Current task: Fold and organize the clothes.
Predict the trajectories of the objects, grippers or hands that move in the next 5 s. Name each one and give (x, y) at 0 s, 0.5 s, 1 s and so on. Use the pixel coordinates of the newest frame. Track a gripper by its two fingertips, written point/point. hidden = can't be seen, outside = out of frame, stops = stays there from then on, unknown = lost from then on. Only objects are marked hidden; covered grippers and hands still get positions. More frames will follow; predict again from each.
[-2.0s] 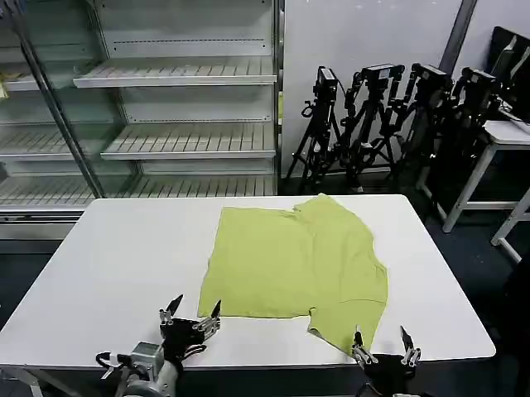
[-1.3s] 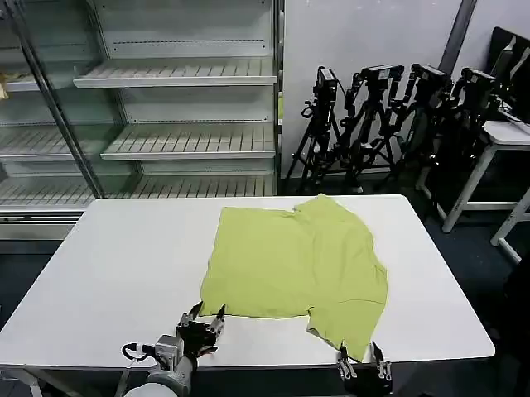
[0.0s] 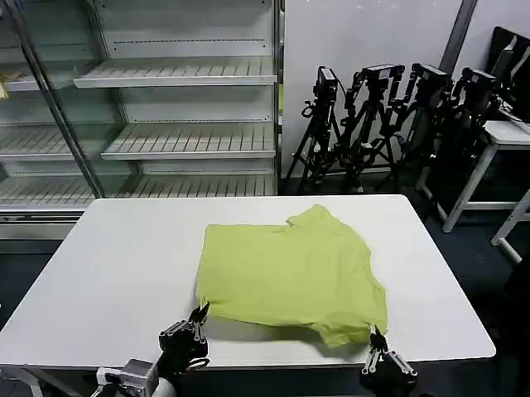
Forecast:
lime green t-shirt: (294, 277) (292, 273) (291, 269) (289, 265) (288, 264) (288, 264) (288, 264) (288, 265) (287, 268) (287, 281) (288, 293)
robot's left gripper: (205, 302)/(206, 302) (210, 297)/(211, 297) (214, 289)/(215, 289) (211, 278)/(214, 279) (208, 274)/(214, 276) (194, 268)/(223, 278) (195, 278)/(224, 287) (209, 291)/(209, 291) (212, 299)/(212, 299) (208, 311)/(209, 311) (190, 322)/(222, 333)
robot's right gripper: (375, 319)/(375, 319) (373, 300)/(373, 300) (361, 286)/(361, 286) (357, 275)/(357, 275) (348, 258)/(348, 258) (335, 260)/(364, 254) (350, 274)/(381, 271) (371, 295)/(371, 295) (369, 302)/(369, 302) (375, 313)/(375, 313) (360, 327)/(393, 322)

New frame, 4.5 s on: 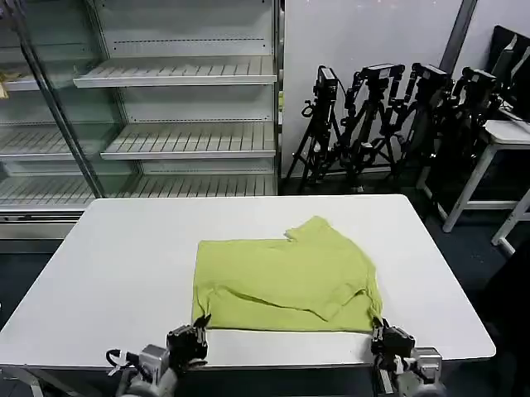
lime green t-shirt: (287, 281) (288, 293) (289, 298) (289, 298) (288, 298) (285, 297) (281, 296) (280, 295) (279, 293) (279, 294) (280, 300)
robot's left gripper: (208, 311)/(209, 311) (190, 322)/(222, 333) (176, 303)/(210, 312) (177, 278)/(208, 284) (189, 259)/(217, 264) (194, 247)/(220, 251) (205, 250)/(206, 250) (207, 253)/(207, 253) (206, 241)/(207, 241) (202, 240)/(203, 240) (202, 251)/(203, 251)
robot's right gripper: (375, 313)/(375, 313) (360, 327)/(393, 322) (370, 299)/(405, 296) (361, 267)/(393, 265) (337, 246)/(364, 245) (320, 232)/(345, 231) (325, 231)/(325, 231) (317, 236)/(317, 236) (317, 227)/(317, 227) (325, 215)/(325, 215) (338, 230)/(338, 230)

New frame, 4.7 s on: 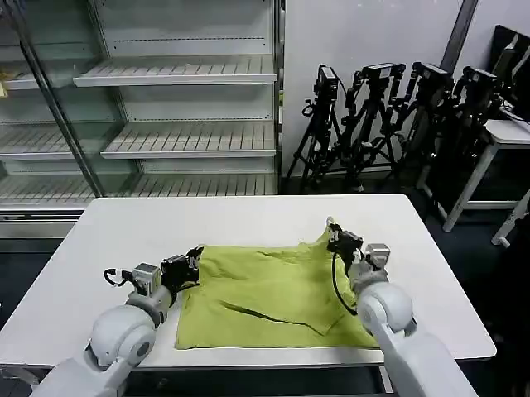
lime green t-shirt: (279, 294) (280, 303) (284, 312) (286, 313) (288, 313) (289, 313) (284, 313) (232, 308) (236, 306) (248, 306) (260, 307)
robot's left gripper: (201, 244)/(202, 244) (203, 258)/(204, 258) (192, 280)/(220, 292) (182, 286)/(211, 297) (183, 301)/(211, 304) (204, 307)/(206, 307) (202, 310)/(204, 309) (153, 299)/(155, 298) (152, 269)/(153, 269) (225, 273)/(226, 272) (262, 274)/(269, 269)
robot's right gripper: (329, 219)/(329, 219) (346, 239)/(346, 239) (344, 275)/(374, 274) (357, 290)/(388, 289) (368, 298)/(400, 298) (374, 304)/(408, 305) (377, 304)/(411, 306) (379, 301)/(413, 303) (382, 306)/(416, 308) (386, 313)/(421, 316) (386, 315)/(421, 317)

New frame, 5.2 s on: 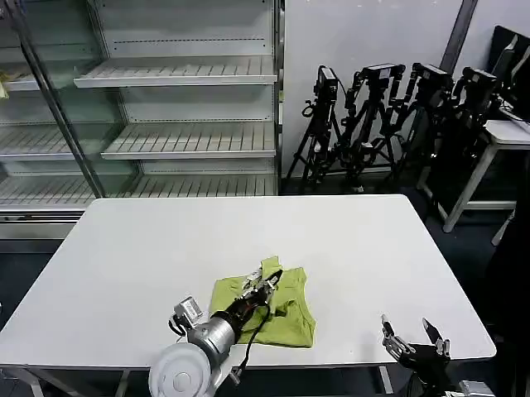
lime green t-shirt: (264, 307) (264, 308) (264, 308) (265, 308) (272, 308) (267, 306) (215, 285) (175, 266) (192, 267) (231, 274) (272, 270)
robot's left gripper: (262, 277)/(280, 265) (258, 275)/(278, 266) (202, 294)/(224, 285) (208, 301)/(230, 292) (239, 294)/(240, 294) (239, 288)/(239, 287) (215, 272)/(216, 272) (145, 231)/(146, 232) (185, 253)/(186, 253) (252, 272)/(253, 272) (285, 252)/(313, 261)
robot's right gripper: (386, 314)/(421, 316) (379, 309)/(413, 311) (374, 306)/(407, 307) (379, 307)/(413, 309) (384, 308)/(419, 310) (384, 310)/(419, 313) (384, 308)/(420, 311) (379, 300)/(413, 303) (380, 302)/(415, 305) (385, 307)/(421, 310) (386, 305)/(423, 307)

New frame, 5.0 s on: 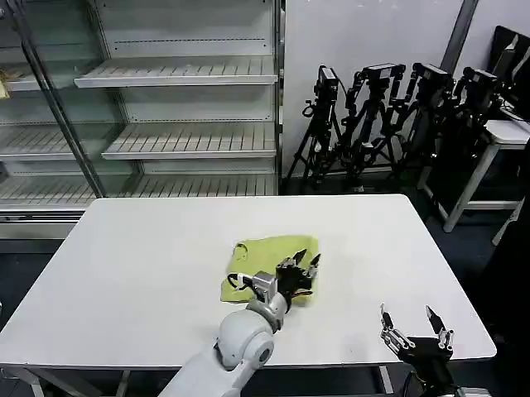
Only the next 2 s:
robot's left gripper: (285, 252)/(313, 261) (305, 231)/(334, 238) (240, 227)/(271, 233) (199, 249)/(232, 255) (173, 267)/(209, 271)
robot's right gripper: (386, 305)/(423, 307) (385, 294)/(421, 294) (381, 285)/(417, 285) (373, 283)/(409, 282) (365, 279)/(401, 277)

